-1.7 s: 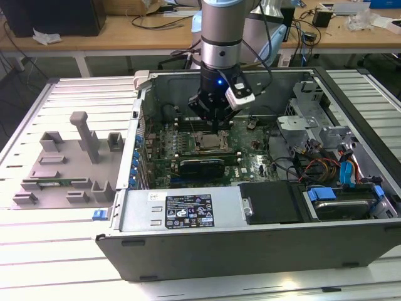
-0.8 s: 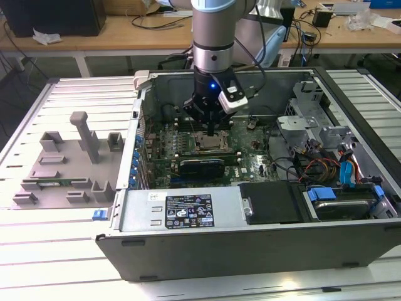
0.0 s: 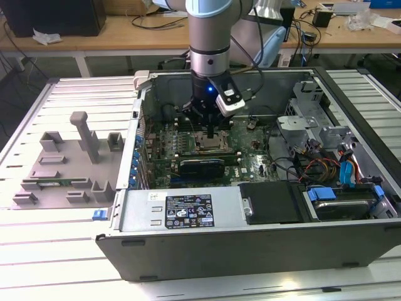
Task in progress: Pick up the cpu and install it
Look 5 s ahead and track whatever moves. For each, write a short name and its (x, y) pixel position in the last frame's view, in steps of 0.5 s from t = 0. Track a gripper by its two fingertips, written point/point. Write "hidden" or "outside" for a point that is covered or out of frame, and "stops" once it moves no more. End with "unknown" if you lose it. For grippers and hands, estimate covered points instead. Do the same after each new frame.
gripper: (211, 138)/(211, 138) (207, 139)/(207, 139) (203, 141)/(203, 141) (200, 142)/(200, 142) (198, 143)/(198, 143) (199, 143)/(199, 143) (202, 143)/(202, 143) (205, 143)/(205, 143) (206, 143)/(206, 143) stops

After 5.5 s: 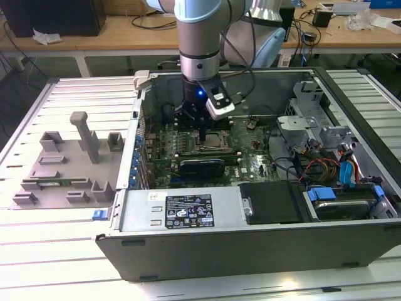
gripper: (203, 141)/(202, 141) (200, 142)/(200, 142) (200, 143)/(200, 143) (201, 144)/(201, 144) (203, 143)/(203, 143) (204, 143)/(203, 143) (204, 139)/(203, 139) (204, 136)/(204, 136) (211, 137)/(211, 137) (214, 136)/(214, 136) (215, 133)/(215, 133)

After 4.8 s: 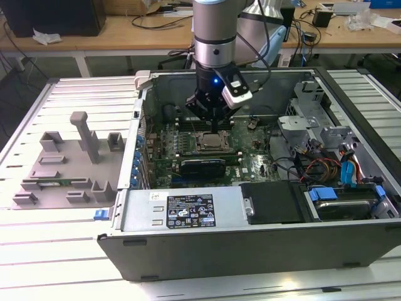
gripper: (215, 133)/(214, 133) (215, 133)/(215, 133) (215, 132)/(215, 132) (215, 132)/(215, 132) (214, 132)/(214, 132) (213, 132)/(213, 132) (209, 132)/(209, 132) (203, 132)/(203, 132) (196, 132)/(196, 132) (190, 132)/(190, 132) (187, 132)/(187, 132)

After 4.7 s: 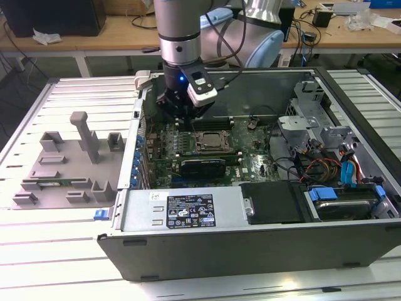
metal CPU socket locking lever: (193, 126) (193, 126) (193, 126) (193, 126) (193, 126) (193, 126) (193, 126) (193, 126) (193, 126) (195, 126) (204, 126)
gripper: (189, 132)/(188, 132) (187, 132)/(186, 132) (186, 130)/(186, 130) (186, 129)/(185, 129) (186, 128)/(185, 128) (186, 127)/(185, 127) (185, 124)/(184, 124) (185, 123)/(184, 123) (184, 120)/(184, 120) (188, 120)/(187, 120) (197, 121)/(197, 121)

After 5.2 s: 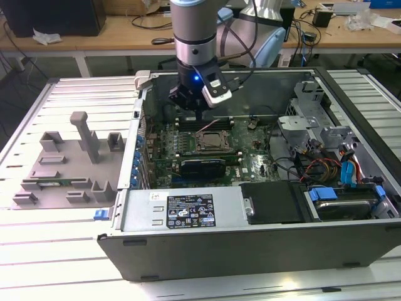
gripper: (200, 121)/(200, 121) (201, 121)/(201, 121) (203, 122)/(203, 122) (205, 124)/(205, 124) (208, 125)/(207, 125) (211, 125)/(211, 125) (211, 123)/(211, 123) (211, 123)/(211, 123) (211, 124)/(211, 124) stops

